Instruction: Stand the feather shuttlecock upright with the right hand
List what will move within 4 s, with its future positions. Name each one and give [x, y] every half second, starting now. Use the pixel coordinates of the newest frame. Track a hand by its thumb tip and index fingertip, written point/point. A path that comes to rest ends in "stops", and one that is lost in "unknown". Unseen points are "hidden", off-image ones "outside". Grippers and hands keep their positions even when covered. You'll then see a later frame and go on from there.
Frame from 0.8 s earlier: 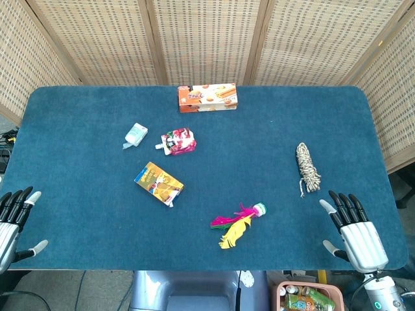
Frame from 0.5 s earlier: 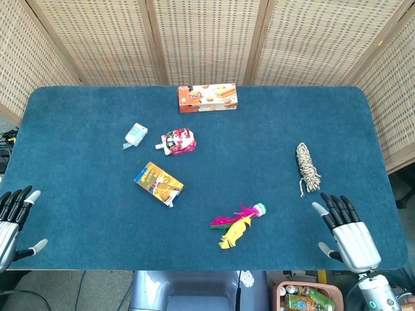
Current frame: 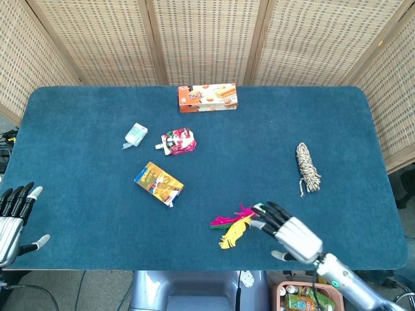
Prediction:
colorful feather shuttlecock: [238, 223] [238, 223] [238, 223] [238, 222] [234, 220] [236, 211] [248, 197] [260, 200] [263, 200]
left robot hand: [49, 236]/[42, 187] [51, 234]/[46, 186] [53, 234]/[48, 186] [54, 234]/[50, 186] [53, 235]/[50, 187] [53, 235]/[49, 187] [54, 237]/[51, 188] [55, 238]/[52, 190] [50, 236]/[44, 188]
right robot hand: [272, 253]/[250, 222] [253, 247]/[232, 227] [243, 241]/[226, 225] [238, 236]/[226, 224] [234, 231]/[225, 220] [238, 217]/[233, 207] [256, 199]/[255, 187] [269, 210]/[266, 183] [287, 220]/[282, 181]

